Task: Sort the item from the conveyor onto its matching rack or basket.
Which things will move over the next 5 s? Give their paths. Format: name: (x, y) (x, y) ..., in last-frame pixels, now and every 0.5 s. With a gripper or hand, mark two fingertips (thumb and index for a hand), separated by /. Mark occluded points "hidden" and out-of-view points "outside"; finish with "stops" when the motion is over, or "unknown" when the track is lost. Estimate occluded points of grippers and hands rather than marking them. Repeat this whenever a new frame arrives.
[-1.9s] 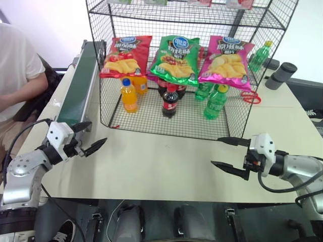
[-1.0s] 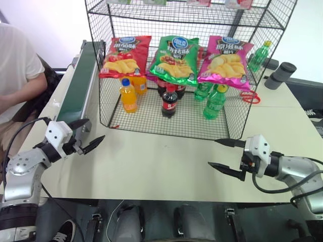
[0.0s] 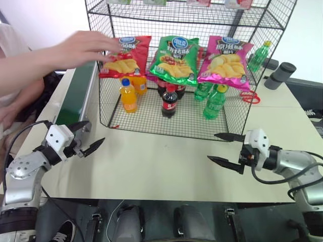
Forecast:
green chip bag: (176, 60) (131, 57) (85, 55) (59, 48) (83, 30) (90, 45) (89, 54) (86, 60) (80, 68) (77, 78) (73, 89)
left gripper: (90, 121)/(105, 138) (93, 122)/(108, 139) (96, 123)/(111, 140) (99, 124)/(113, 141) (99, 126)/(113, 143) (99, 127)/(113, 144) (99, 128)/(114, 144) (100, 130)/(115, 147) (100, 127)/(115, 144) (86, 128)/(103, 146) (53, 134)/(72, 153)
right gripper: (213, 135)/(207, 156) (213, 136)/(206, 157) (212, 137)/(206, 158) (212, 138)/(205, 159) (210, 138)/(203, 159) (208, 138)/(202, 160) (207, 139)/(201, 161) (206, 138)/(200, 160) (201, 135)/(195, 156) (182, 128)/(177, 150) (169, 139)/(169, 160)
hand on the right: (113, 60)/(123, 48) (87, 51)/(94, 39) (61, 42)/(66, 29) (51, 35)/(54, 22) (73, 26)/(78, 20) (89, 41)/(99, 46) (99, 53)/(105, 50) outside outside outside outside

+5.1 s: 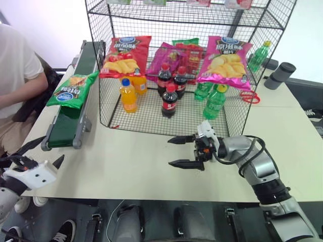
green chip bag: (72, 91) (67, 104) (63, 118) (57, 133) (74, 130) (90, 128) (128, 132) (145, 119) (149, 131) (152, 134) (160, 109)
left gripper: (46, 136)/(65, 154) (38, 135)/(56, 152) (42, 131)/(59, 149) (48, 130)/(56, 143) (65, 129)/(71, 137) (83, 129)/(87, 131) (116, 130)/(120, 130) (126, 112)/(130, 113) (128, 120)/(132, 121) (128, 116)/(131, 118) (107, 109)/(113, 119)
right gripper: (167, 142)/(168, 163) (165, 143)/(165, 164) (166, 138)/(165, 158) (167, 139)/(165, 160) (174, 137)/(172, 157) (181, 135)/(180, 154) (186, 134)/(184, 151) (185, 128)/(184, 143) (178, 139)/(176, 145) (175, 144)/(174, 146) (186, 120)/(184, 123)

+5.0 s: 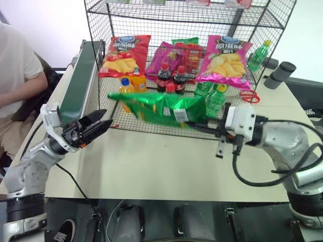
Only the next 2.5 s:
green chip bag: (160, 109) (169, 59) (182, 49) (185, 50) (179, 50) (172, 51)
left gripper: (107, 109)/(113, 119) (116, 103)/(132, 118) (116, 96)/(136, 113) (113, 92)/(135, 108) (113, 91)/(136, 106) (113, 90)/(136, 105)
right gripper: (186, 120)/(184, 123) (192, 72)/(191, 70) (197, 61)/(196, 58) (194, 58)/(194, 56) (185, 55)/(185, 52) (174, 53)/(176, 50)

